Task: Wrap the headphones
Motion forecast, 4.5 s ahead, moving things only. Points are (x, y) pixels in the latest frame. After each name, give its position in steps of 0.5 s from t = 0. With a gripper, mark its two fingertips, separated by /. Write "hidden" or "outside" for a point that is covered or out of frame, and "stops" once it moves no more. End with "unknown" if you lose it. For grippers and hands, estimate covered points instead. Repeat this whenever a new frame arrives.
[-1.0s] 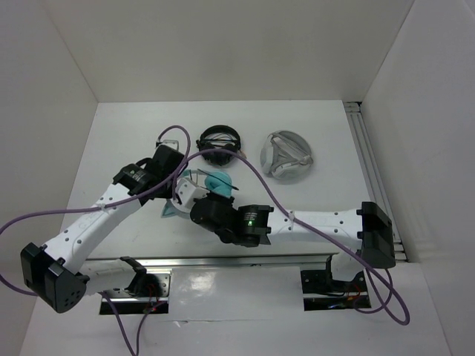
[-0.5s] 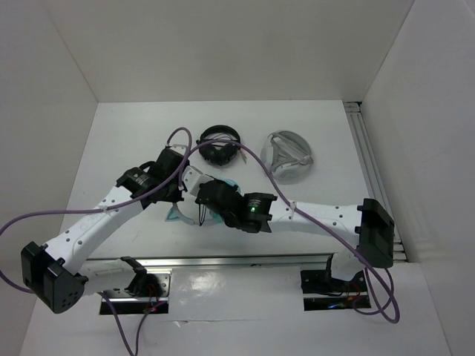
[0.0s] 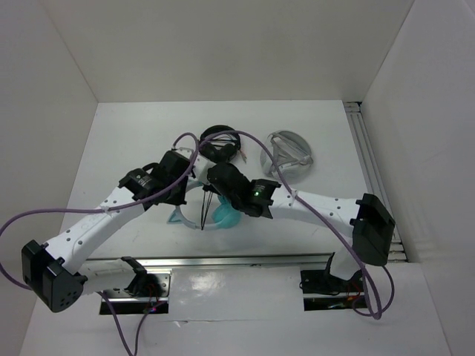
teal cat-ear headphones: (208, 205) (208, 210) (210, 213) (205, 211) (167, 197) (139, 197) (120, 200) stops
robot's left gripper: (181, 198)/(181, 198) (181, 202)/(181, 202) (185, 206)/(185, 206) (180, 204)/(180, 204) (146, 206)/(146, 206) (113, 228)/(113, 228) (113, 235)/(117, 215) (113, 217)/(122, 193) (87, 179)/(112, 163) (62, 200)/(93, 192)
robot's right gripper: (222, 176)/(224, 173) (217, 177)/(221, 170) (226, 174)/(243, 156) (236, 160)/(259, 145) (240, 162)/(266, 149) (232, 189)/(256, 174) (230, 199)/(253, 183) (231, 201)/(254, 185) (274, 159)/(305, 150) (316, 156)/(347, 150)

